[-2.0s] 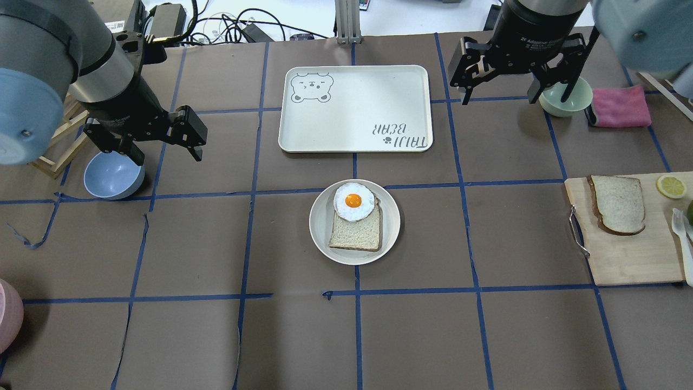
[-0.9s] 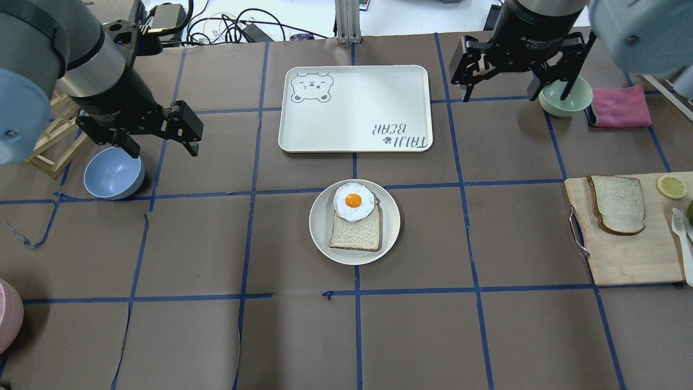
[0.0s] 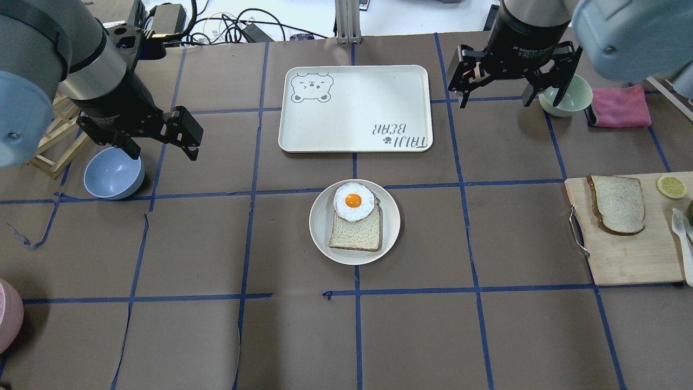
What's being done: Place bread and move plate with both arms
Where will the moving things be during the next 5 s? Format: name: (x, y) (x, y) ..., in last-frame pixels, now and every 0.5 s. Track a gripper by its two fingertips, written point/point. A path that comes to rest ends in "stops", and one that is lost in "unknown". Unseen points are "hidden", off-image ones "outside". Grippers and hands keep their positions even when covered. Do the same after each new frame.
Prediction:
plain bread slice: (617, 205) (617, 205) (617, 205) (617, 205) (617, 205) (617, 205) (617, 205) (618, 205) (624, 207) (607, 195) (539, 175)
robot's right gripper: (465, 102)/(523, 101) (469, 106)/(527, 106) (490, 111)/(546, 111) (541, 141)/(591, 141) (557, 168)/(601, 166) (577, 184)/(607, 182) (593, 195)/(621, 193) (591, 201)/(618, 200) (602, 203)/(605, 203) (603, 186)/(606, 186) (539, 145)/(539, 145)

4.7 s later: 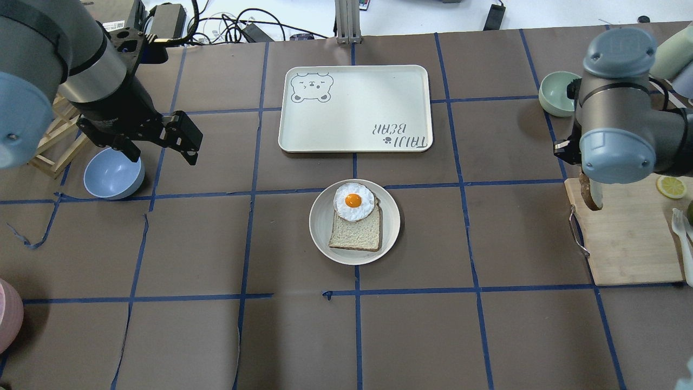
plain bread slice: (591, 183) (500, 169) (447, 183) (399, 203) (352, 222) (347, 221) stops
robot's left gripper: (140, 159)/(193, 161) (142, 158)/(194, 160) (143, 157)/(195, 159) (143, 157)/(195, 159) (143, 157)/(195, 159) (143, 158)/(195, 160) (147, 159)/(198, 160) (168, 151)/(216, 150) (218, 172)/(260, 168) (265, 189)/(301, 189) (294, 206)/(321, 207)
robot's right gripper: (587, 168)/(590, 168) (482, 148)/(482, 148) (386, 189)/(387, 189) (358, 205)/(358, 205) (351, 208)/(351, 208) (336, 185)/(365, 190) (401, 116)/(449, 111) (482, 75)/(537, 63) (494, 66)/(557, 58) (489, 60)/(552, 60) (485, 63)/(547, 65)

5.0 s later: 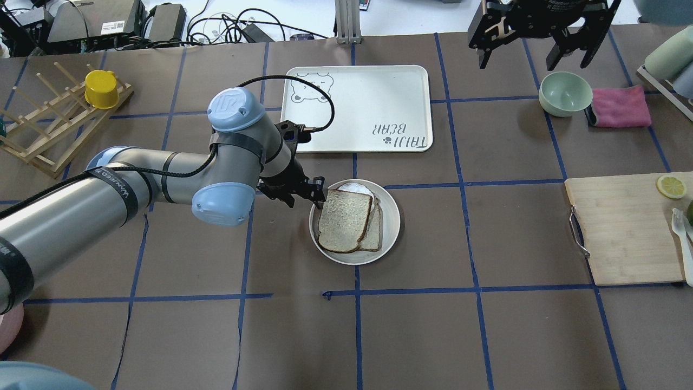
plain bread slice: (344, 221) (344, 221) (344, 221) (344, 221) (344, 221) (344, 221) (347, 210) (353, 192) (354, 167) (345, 128) (341, 99)
white plate with egg toast: (354, 222) (354, 222) (354, 222) (354, 222) (354, 222) (354, 222) (356, 211) (360, 192) (360, 167) (352, 127) (348, 98)
robot's left gripper: (294, 206)/(321, 207) (298, 204)/(323, 205) (297, 194)/(320, 195) (296, 199)/(316, 199) (297, 208)/(317, 208) (302, 211)/(319, 211) (316, 210)/(318, 210) (318, 193)/(320, 193) (309, 163)/(311, 163) (302, 111)/(303, 111) (308, 93)/(309, 93)

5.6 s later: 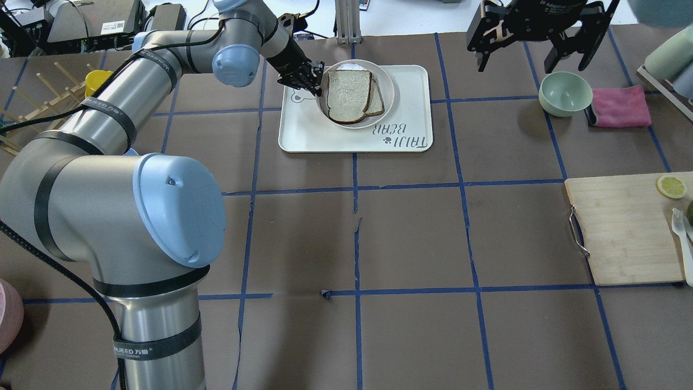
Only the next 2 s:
robot's left gripper: (316, 93)/(318, 93) (306, 93)/(328, 89) (260, 83)/(295, 79) (197, 75)/(240, 70) (171, 105)/(220, 99)

